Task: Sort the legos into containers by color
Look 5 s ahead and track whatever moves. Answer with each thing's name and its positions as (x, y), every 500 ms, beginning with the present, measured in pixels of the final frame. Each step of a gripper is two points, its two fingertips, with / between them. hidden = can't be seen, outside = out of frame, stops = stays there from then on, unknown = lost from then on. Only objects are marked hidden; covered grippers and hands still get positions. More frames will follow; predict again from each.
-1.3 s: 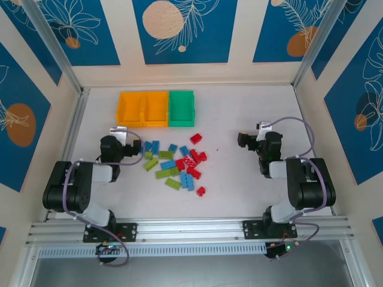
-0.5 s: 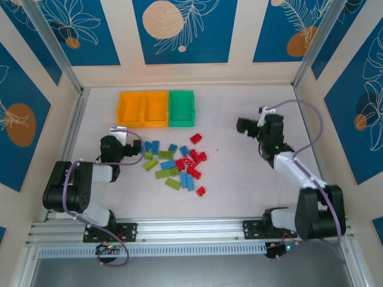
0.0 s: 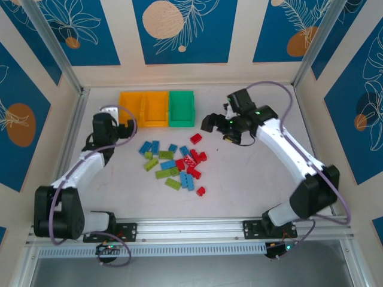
blue lego brick: (145, 148) (144, 148) (142, 149) (140, 145) (136, 133) hidden (132, 108) hidden hidden hidden (134, 110)
red lego brick: (196, 139) (196, 139) (196, 139) (196, 139) (196, 139) (196, 139) (196, 140) (195, 142) (195, 144) (196, 146) (193, 126)
robot's left gripper: (111, 123)/(132, 122) (132, 148)/(145, 145) (138, 147)/(149, 147) (138, 150)/(144, 150) (124, 103)/(130, 103) (122, 100)/(129, 99) (119, 91)/(128, 88) (134, 129)/(144, 129) (140, 133)/(152, 133) (138, 136)/(151, 137) (130, 135)/(149, 135)
robot's right gripper: (205, 129)/(224, 137) (194, 140)/(214, 149) (196, 142)/(216, 151) (191, 132)/(211, 142) (188, 126)/(208, 135) (188, 125)/(209, 134) (190, 124)/(210, 131) (192, 136)/(211, 141) (194, 138)/(205, 142) (189, 146)/(201, 148) (189, 127)/(195, 127)

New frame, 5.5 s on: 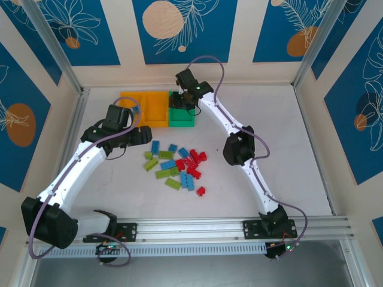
green lego brick: (151, 164) (151, 164) (152, 164) (153, 163) hidden hidden (159, 110) stops
small red lego brick: (203, 157) (203, 157) (203, 157) (203, 157) (203, 157) (203, 157) (203, 157) (203, 157) (204, 157) (207, 155) (196, 137)
robot's left gripper: (129, 138)/(148, 135) (142, 159)/(157, 159) (146, 165)/(155, 166) (148, 164)/(156, 165) (151, 165)/(155, 165) (151, 108)/(156, 108) (155, 103)/(162, 102) (146, 98)/(155, 97) (146, 121)/(156, 121) (143, 117)/(157, 119) (138, 119)/(155, 120)
robot's right gripper: (172, 104)/(180, 104) (177, 97)/(188, 99) (187, 109)/(199, 111) (187, 109)/(199, 112) (187, 108)/(199, 112) (182, 115)/(194, 118) (191, 128)/(205, 130) (199, 154)/(213, 156) (199, 154)/(208, 155) (207, 158)/(211, 158) (182, 101)/(186, 102)

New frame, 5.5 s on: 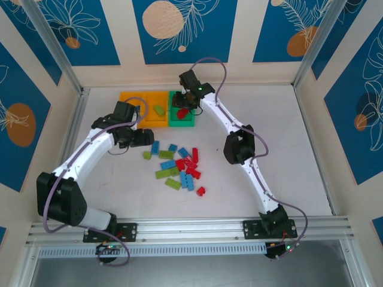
small green lego brick: (147, 155) (147, 155) (147, 155) (147, 152) hidden (156, 115) stops
blue lego brick: (155, 147) (155, 147) (155, 147) (156, 146) (156, 145) (156, 145) (156, 145) (155, 146) (139, 120) (131, 111) (129, 117)
robot's left gripper: (132, 143)/(150, 140) (138, 159)/(151, 157) (142, 157)/(151, 156) (145, 138)/(151, 138) (150, 99)/(157, 99) (148, 103)/(157, 103) (148, 140)/(158, 140) (153, 146)/(160, 146) (141, 126)/(147, 126) (123, 103)/(131, 101) (123, 99)/(132, 96)
robot's right gripper: (174, 104)/(182, 104) (182, 100)/(193, 102) (187, 113)/(198, 116) (187, 114)/(198, 117) (186, 111)/(197, 114) (187, 111)/(199, 114) (186, 113)/(198, 117) (187, 116)/(198, 120) (183, 119)/(194, 122) (183, 119)/(195, 122) (192, 137)/(204, 139)

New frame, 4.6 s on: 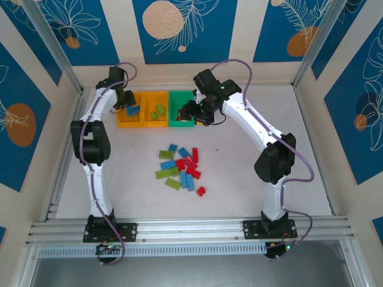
blue lego brick: (130, 110) (129, 118) hidden hidden hidden hidden (129, 118) stops
long red lego brick: (195, 155) (195, 155) (195, 155) (200, 154) (183, 105) (174, 113) stops
green lego brick: (166, 155) (166, 155) (166, 155) (166, 155) (166, 155) (166, 155) (166, 155) (166, 155) (163, 152) (159, 136) (156, 120)
robot's left gripper: (124, 105)/(132, 103) (124, 95)/(133, 93) (143, 122)/(153, 123) (142, 121)/(154, 123) (143, 122)/(159, 125) (144, 133)/(160, 135) (156, 147)/(173, 151) (156, 154)/(174, 157) (160, 153)/(171, 155) (148, 103)/(159, 103) (146, 95)/(161, 93)
robot's right gripper: (184, 120)/(195, 123) (192, 139)/(204, 141) (191, 152)/(202, 153) (198, 153)/(202, 154) (182, 104)/(186, 104) (170, 103)/(179, 103) (181, 98)/(194, 100) (192, 117)/(208, 121) stops

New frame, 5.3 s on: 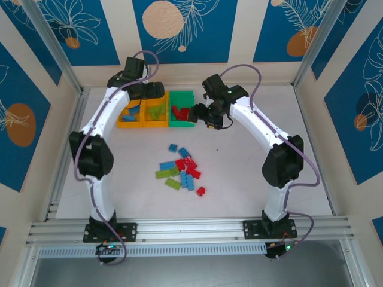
small blue lego brick: (173, 148) (173, 148) (172, 148) (163, 141) (151, 130) (139, 118) hidden hidden hidden hidden hidden
red lego brick with white print: (190, 163) (190, 163) (190, 163) (190, 163) (190, 163) (190, 163) (190, 163) (190, 163) (190, 162) (188, 149) (181, 115)
blue lego brick: (184, 153) (184, 153) (184, 153) (184, 153) (184, 153) (184, 153) hidden hidden hidden hidden (191, 150)
robot's left gripper: (145, 94)/(161, 93) (166, 135)/(179, 138) (169, 145)/(178, 147) (165, 147)/(170, 148) (123, 97)/(129, 96) (119, 98)/(129, 94) (123, 102)/(135, 99) (141, 127)/(155, 132) (142, 126)/(158, 132) stops
robot's right gripper: (192, 121)/(208, 126) (192, 122)/(208, 127) (194, 125)/(209, 130) (194, 125)/(209, 130) (192, 122)/(208, 127) (192, 122)/(208, 127) (189, 145)/(204, 146) (183, 161)/(197, 157) (185, 165)/(195, 163) (190, 160)/(195, 158) (177, 104)/(183, 104)

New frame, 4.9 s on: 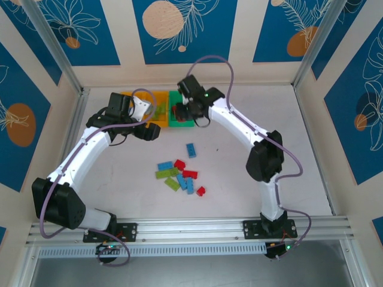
red lego brick with white print: (181, 115) (184, 111) (187, 108) stops
blue lego brick: (191, 150) (191, 150) (191, 150) (189, 151) (187, 151) hidden hidden (130, 107) (135, 106) hidden hidden
robot's left gripper: (142, 124)/(158, 131) (142, 125)/(159, 131) (161, 135)/(176, 143) (179, 144)/(197, 149) (182, 153)/(190, 155) (173, 139)/(178, 140) (122, 96)/(127, 94) (119, 98)/(128, 94) (134, 105)/(146, 105) (139, 122)/(151, 124) (140, 122)/(153, 125)
robot's right gripper: (180, 116)/(185, 115) (176, 104)/(186, 103) (189, 103)/(204, 104) (216, 130)/(233, 137) (216, 131)/(233, 138) (210, 135)/(227, 140) (209, 131)/(225, 137) (205, 131)/(222, 136) (179, 155)/(195, 152) (176, 167)/(186, 161) (182, 159)/(191, 155)

